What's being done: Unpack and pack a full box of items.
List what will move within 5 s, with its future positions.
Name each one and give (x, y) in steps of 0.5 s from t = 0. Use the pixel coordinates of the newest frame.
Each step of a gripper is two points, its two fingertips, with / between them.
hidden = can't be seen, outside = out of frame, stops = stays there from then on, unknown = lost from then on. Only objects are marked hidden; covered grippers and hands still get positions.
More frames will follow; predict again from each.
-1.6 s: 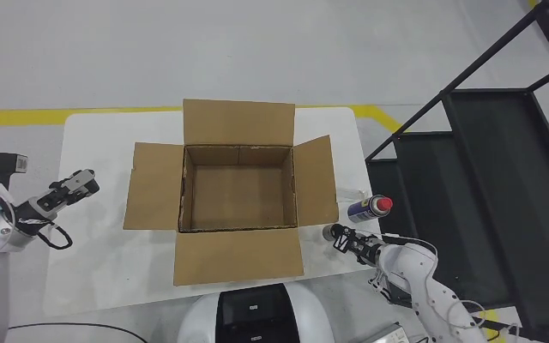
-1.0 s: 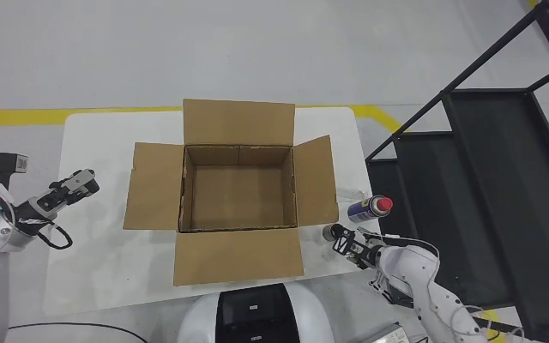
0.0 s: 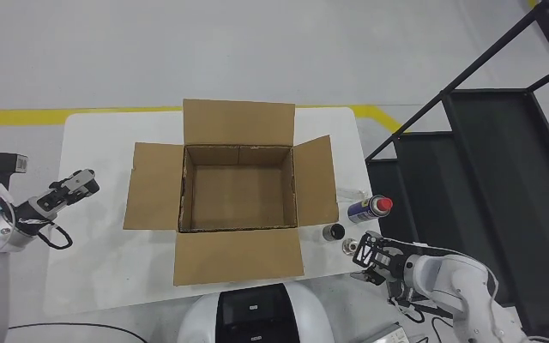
silver metal flange: (350, 247) (350, 247) (350, 247) (350, 247) (350, 248) (350, 249) (355, 254) (360, 256) (358, 250) (351, 246) (323, 229)
robot's right gripper: (350, 279)/(370, 232) (342, 271)/(361, 227) (339, 263)/(354, 232) (341, 260)/(355, 234) (343, 254)/(352, 239) (347, 251)/(351, 244) (349, 261)/(353, 252) (355, 261)/(359, 250) (353, 254)/(358, 244) (343, 250)/(348, 239) (306, 231)/(311, 219)

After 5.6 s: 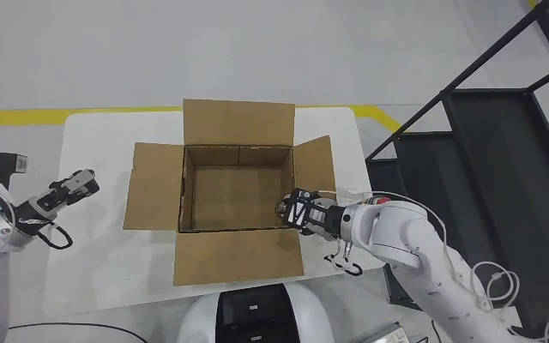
silver metal flange: (287, 208) hidden hidden hidden hidden hidden (258, 196) stops
robot's right gripper: (281, 215)/(285, 203) (281, 212)/(285, 200) (252, 198)/(255, 188) (247, 206)/(250, 194) (230, 227)/(246, 178) (246, 265)/(256, 193) (296, 273)/(312, 214) (296, 273)/(312, 214) (330, 277)/(344, 222) (324, 252)/(350, 215) (320, 250)/(347, 217)

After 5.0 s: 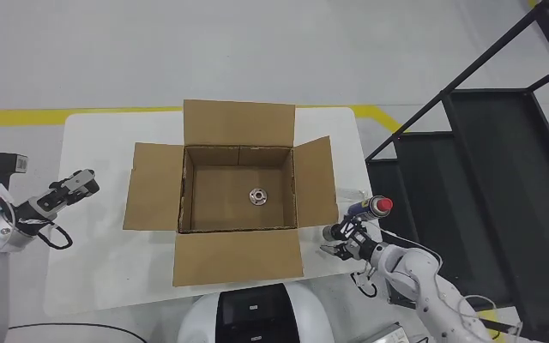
dark metal cylindrical sleeve: (334, 232) (334, 232) (330, 242) (329, 242) (319, 225) (314, 217) (306, 213) (284, 206) (261, 198) (249, 194) hidden
robot's right gripper: (320, 250)/(347, 217) (321, 244)/(342, 221) (319, 249)/(328, 234) (326, 249)/(335, 229) (312, 233)/(322, 212) (303, 224)/(313, 204) (300, 224)/(310, 205) (249, 206)/(260, 187) (239, 201)/(249, 182) (226, 201)/(235, 183) (223, 200)/(230, 184)

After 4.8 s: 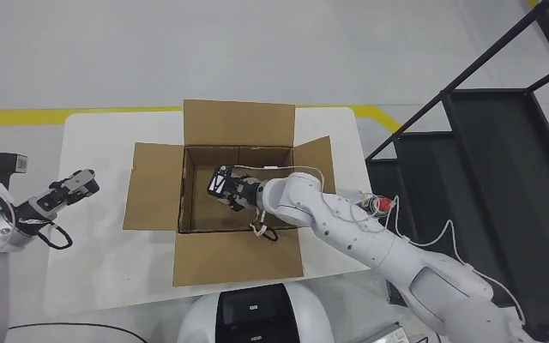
robot's right gripper: (220, 200)/(227, 183) (223, 200)/(230, 184) (214, 207)/(233, 169) (212, 220)/(231, 165) (243, 212)/(274, 160) (243, 213)/(273, 161) (317, 178)/(353, 139) (344, 199)/(375, 163) (344, 199)/(375, 163) (378, 193)/(417, 167) (363, 217)/(402, 191)

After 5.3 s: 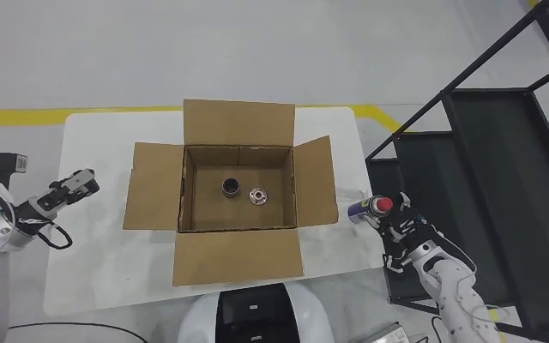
blue spray can with red cap: (369, 208) (369, 208) (368, 204) (370, 190) (373, 177) (376, 166) (356, 163) (290, 160) (277, 169) (266, 177) (257, 186)
robot's right gripper: (361, 218)/(399, 193) (352, 216)/(386, 193) (351, 209)/(377, 192) (362, 186)/(381, 176) (373, 162)/(386, 151) (366, 168)/(375, 155) (343, 165)/(354, 151) (276, 160)/(288, 154) (273, 161)/(284, 157) (241, 182)/(259, 182) (235, 186)/(254, 189)

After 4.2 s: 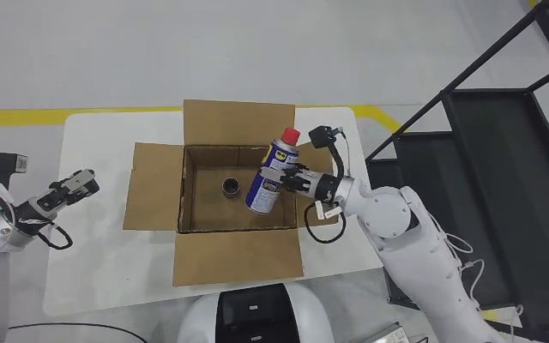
blue spray can with red cap: (272, 172) (263, 181) (254, 189) (246, 196) stops
robot's left gripper: (98, 176)/(92, 173) (98, 176)/(92, 173) (98, 176)/(92, 173) (98, 176)/(92, 173) (99, 177)/(95, 173) (116, 188)/(120, 184) (138, 189)/(131, 186) (151, 185)/(127, 187) (181, 188)/(158, 189) (189, 192)/(170, 188) (200, 188)/(184, 183)
robot's right gripper: (261, 171)/(275, 167) (237, 181)/(255, 184) (236, 189)/(256, 192) (224, 180)/(260, 188) (245, 176)/(256, 176) (330, 149)/(312, 156) (360, 140)/(349, 161) (310, 164)/(305, 184) (249, 179)/(262, 196) (241, 182)/(255, 194) (246, 175)/(260, 189)

